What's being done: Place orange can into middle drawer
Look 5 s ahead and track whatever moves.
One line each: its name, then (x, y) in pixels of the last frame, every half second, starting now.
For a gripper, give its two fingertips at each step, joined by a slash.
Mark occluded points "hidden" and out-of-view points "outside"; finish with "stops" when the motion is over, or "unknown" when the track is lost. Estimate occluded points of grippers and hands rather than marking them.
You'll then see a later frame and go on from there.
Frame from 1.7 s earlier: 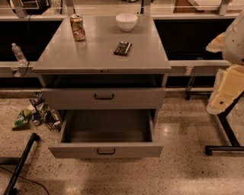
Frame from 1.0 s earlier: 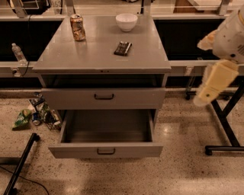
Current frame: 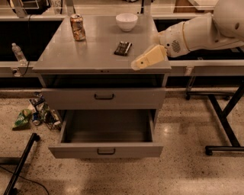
robot gripper: (133, 66)/(152, 38) (123, 62)/(143, 35) (113, 57)/(135, 32) (100, 52)/(123, 29) (85, 45)/(107, 27) (74, 41)/(95, 25) (70, 39)/(90, 24) (67, 38)/(85, 23) (66, 35)/(83, 22) (66, 32)/(80, 22) (67, 30)/(77, 22)

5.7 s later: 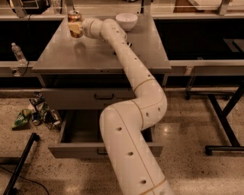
orange can: (75, 24) (81, 22) (87, 19) (92, 17) (97, 26) (97, 42) (94, 46) (96, 59) (98, 72) (99, 86) (98, 101)
robot gripper: (69, 26)/(74, 21) (75, 23)/(80, 19) (80, 20)/(85, 16) (85, 18)/(89, 14) (90, 27)/(94, 23) (90, 44)/(95, 39) (87, 48)/(91, 43) (88, 61)/(93, 55) (90, 75)/(95, 68) (91, 89)/(96, 82) (90, 104)/(95, 97)

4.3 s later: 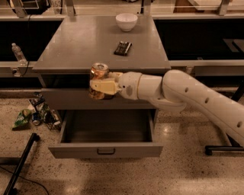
orange can: (99, 81) (98, 96) (97, 107) (97, 115) (96, 123) (95, 123) (93, 122) (92, 122) (93, 125) (94, 127) (101, 129)
robot gripper: (91, 84)/(96, 77) (90, 99)/(95, 92) (90, 110)/(95, 102) (90, 119)/(95, 110) (91, 128)/(95, 117) (90, 127)/(95, 117) (89, 127)/(93, 116) (88, 127)/(93, 116) (90, 131)/(94, 119) (91, 134)/(95, 122) (93, 135)/(100, 119)

